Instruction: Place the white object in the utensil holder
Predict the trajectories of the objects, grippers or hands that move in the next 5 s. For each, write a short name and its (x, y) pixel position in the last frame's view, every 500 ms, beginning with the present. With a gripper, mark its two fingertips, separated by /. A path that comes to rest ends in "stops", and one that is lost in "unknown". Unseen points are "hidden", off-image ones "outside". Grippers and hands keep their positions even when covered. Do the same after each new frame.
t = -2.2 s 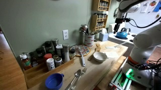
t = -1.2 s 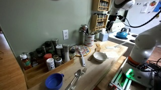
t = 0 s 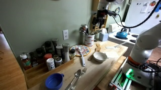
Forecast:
white pasta spoon: (82, 56) (82, 56) (82, 56) (82, 56) (82, 56) (82, 56) (82, 56) (82, 55) (84, 50) (85, 42) (88, 33)
gripper: (99, 29)/(94, 29) (94, 36)/(88, 36) (89, 45)/(81, 44) (87, 51)/(80, 51) (86, 53)/(79, 53) (84, 53)/(78, 53) (82, 53)/(79, 53) (81, 53)/(80, 53) (82, 49)/(81, 49) (82, 40)/(81, 40) (85, 31)/(85, 31)

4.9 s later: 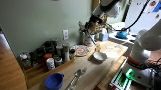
white pasta spoon: (87, 33) (93, 28) (99, 23) (97, 20) (96, 19) (94, 20) (93, 22) (93, 24) (92, 26) (91, 28) (91, 30)
gripper: (85, 32)/(84, 32) (90, 24)/(89, 24) (99, 20)/(98, 20) (97, 17)/(95, 17) (96, 17)/(95, 16) (94, 17)/(93, 17) (93, 19)/(92, 18) (92, 21)/(91, 21) (92, 24)/(91, 24) (91, 26)/(90, 26) (92, 26)/(89, 26)

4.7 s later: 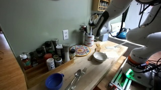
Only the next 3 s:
white pasta spoon: (91, 29) (90, 31) (90, 32) stops
gripper: (91, 26)/(90, 26) (93, 25)/(89, 25) (95, 22)/(89, 21) (93, 20)/(88, 19) (92, 26)/(87, 26) (98, 27)/(93, 28) (103, 26)/(100, 26)

